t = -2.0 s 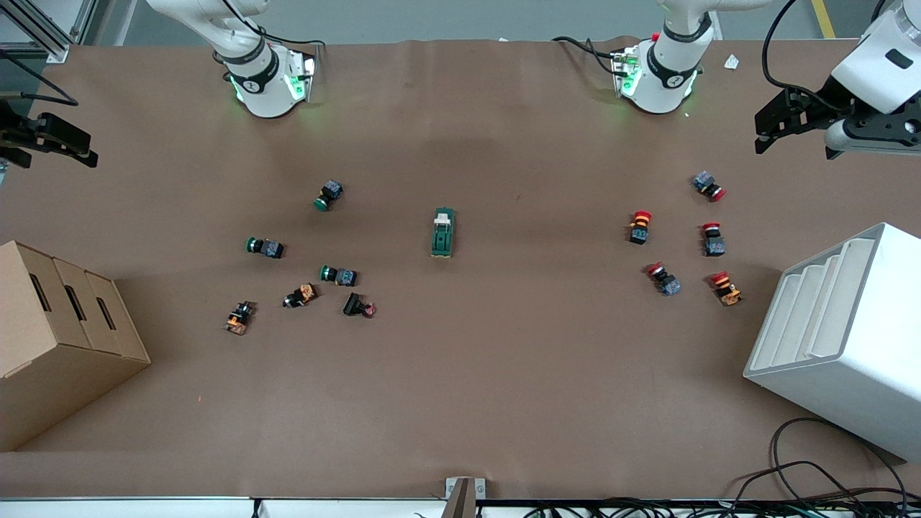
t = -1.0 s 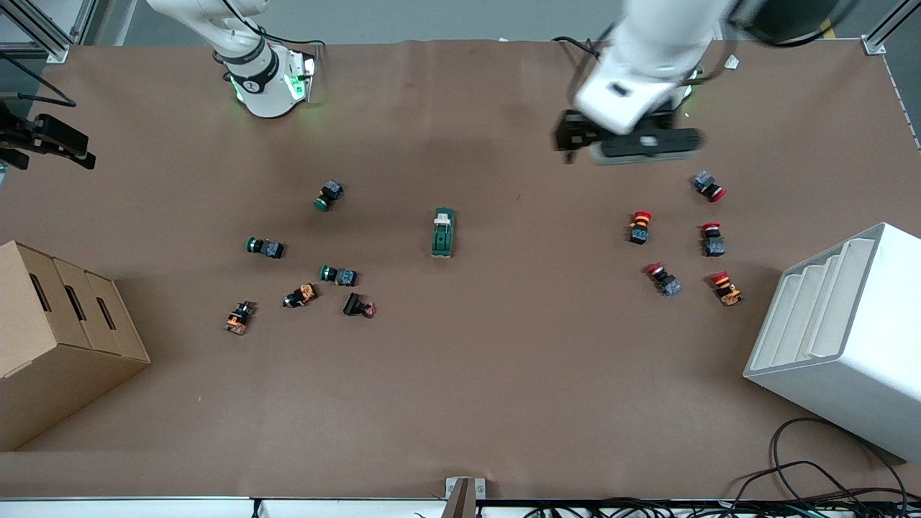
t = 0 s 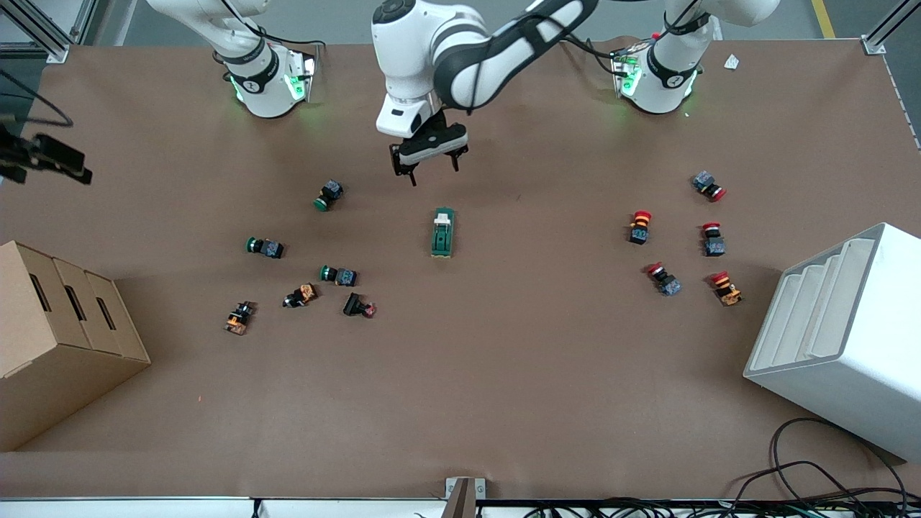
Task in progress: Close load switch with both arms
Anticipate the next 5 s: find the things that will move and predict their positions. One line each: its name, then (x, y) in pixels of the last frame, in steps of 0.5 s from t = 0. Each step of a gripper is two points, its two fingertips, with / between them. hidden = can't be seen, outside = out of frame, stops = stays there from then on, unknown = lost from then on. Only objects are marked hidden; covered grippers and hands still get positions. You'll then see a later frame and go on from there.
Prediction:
robot's left gripper: (414, 183)/(453, 169) (423, 204)/(459, 193) (441, 210)/(476, 202) (442, 215)/(477, 210) (445, 218)/(480, 212) (452, 223)/(487, 216) (449, 224)/(484, 220) (440, 212)/(475, 210) (436, 211)/(470, 210) (427, 212)/(461, 213) (426, 212)/(461, 214)
robot's right gripper: (27, 178)/(89, 179) (65, 242)/(120, 243) (140, 246)/(185, 259) (288, 233)/(320, 266) (383, 241)/(398, 279) (402, 238)/(427, 267) (399, 241)/(432, 262) (404, 240)/(437, 260) (424, 229)/(457, 247) (437, 212)/(466, 232) (443, 206)/(470, 227)

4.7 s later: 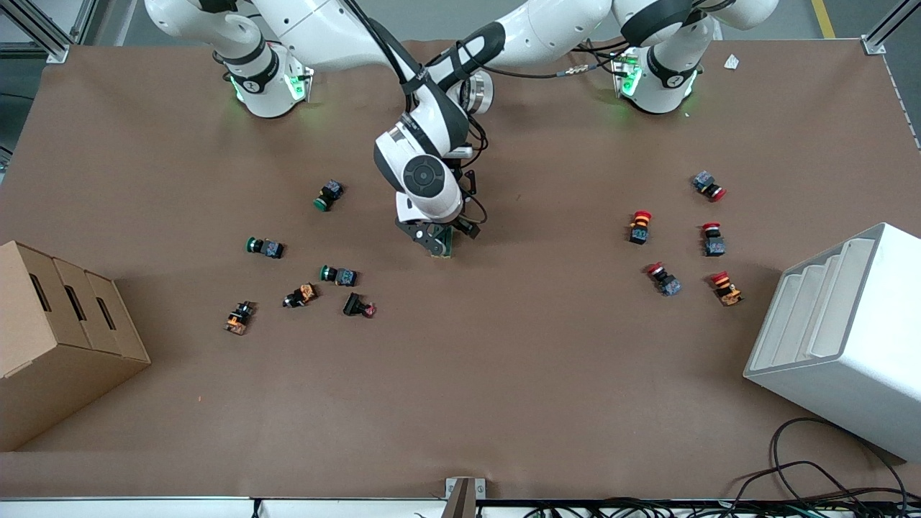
robot's right gripper: (439, 210)/(468, 230) (445, 204)/(473, 225) (445, 209)/(472, 230) (442, 211)/(470, 231) (442, 211)/(470, 231) (434, 234)/(463, 255) (429, 246)/(458, 266) (431, 255)/(459, 275) (428, 247)/(460, 267) (443, 236)/(474, 257) (443, 243)/(473, 264)

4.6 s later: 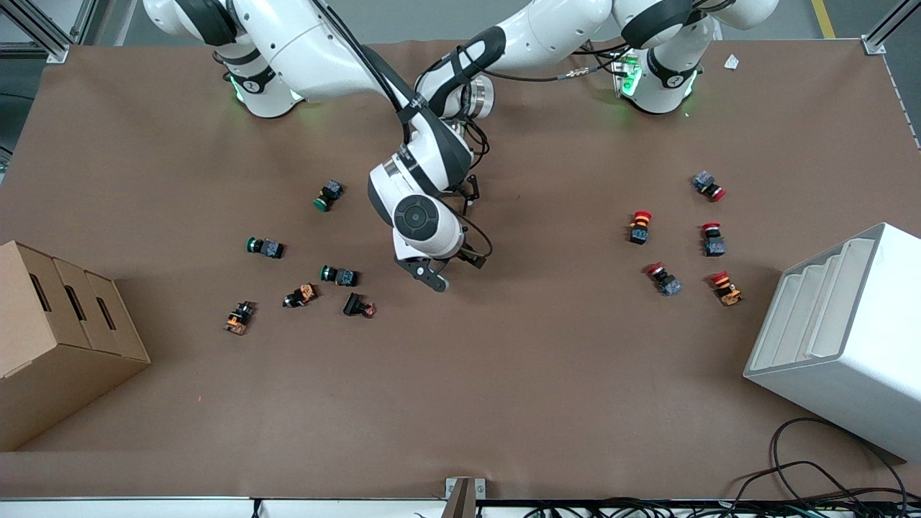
robot's left gripper: (428, 217)/(463, 218) (428, 217)/(463, 218) (428, 217)/(463, 218) (429, 217)/(463, 218) (429, 218)/(464, 218) (429, 219)/(464, 219) (429, 220)/(464, 220) (430, 223)/(465, 220) (425, 215)/(464, 208) (445, 216)/(489, 205) (525, 234)/(580, 225)
robot's right gripper: (444, 238)/(474, 258) (442, 244)/(472, 265) (442, 250)/(472, 270) (370, 275)/(405, 292) (207, 287)/(253, 293) (70, 258)/(121, 260) (73, 251)/(125, 252) (61, 228)/(113, 231) (59, 194)/(113, 197) (34, 163)/(90, 166) (27, 161)/(84, 164)

